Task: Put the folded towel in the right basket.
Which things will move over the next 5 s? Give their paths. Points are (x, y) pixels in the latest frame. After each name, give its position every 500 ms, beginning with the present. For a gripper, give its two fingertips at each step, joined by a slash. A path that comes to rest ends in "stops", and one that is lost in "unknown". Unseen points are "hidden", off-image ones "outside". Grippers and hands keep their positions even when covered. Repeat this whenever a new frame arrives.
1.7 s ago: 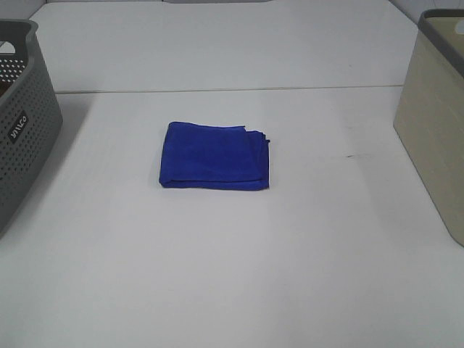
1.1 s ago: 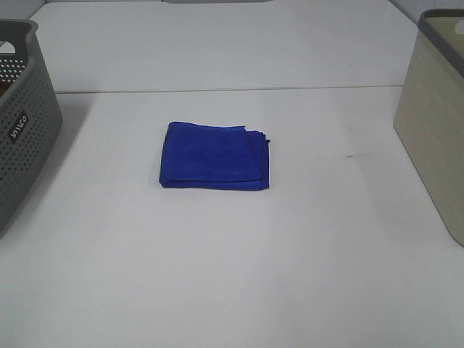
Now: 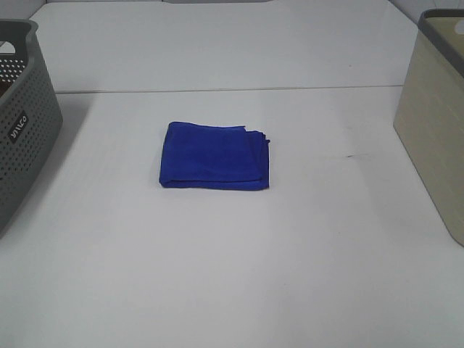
folded blue towel: (215, 157) (215, 157) (215, 157) (215, 157) (215, 157) (215, 157) (215, 157) (215, 157) (211, 157) (208, 157) (197, 158)
black robot gripper: outside outside outside outside outside outside outside (269, 106)/(322, 127) (243, 120)/(296, 139) (215, 136)/(268, 153) (186, 154)/(233, 167)

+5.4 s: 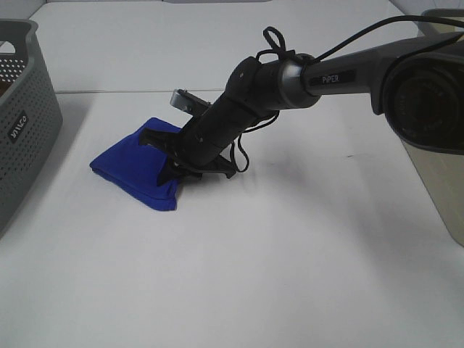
folded blue towel: (146, 163) (190, 125) (336, 17) hidden hidden hidden hidden hidden hidden hidden hidden
black robot gripper: (159, 184)/(167, 183) (152, 167)/(158, 169) outside outside outside outside outside outside outside outside outside

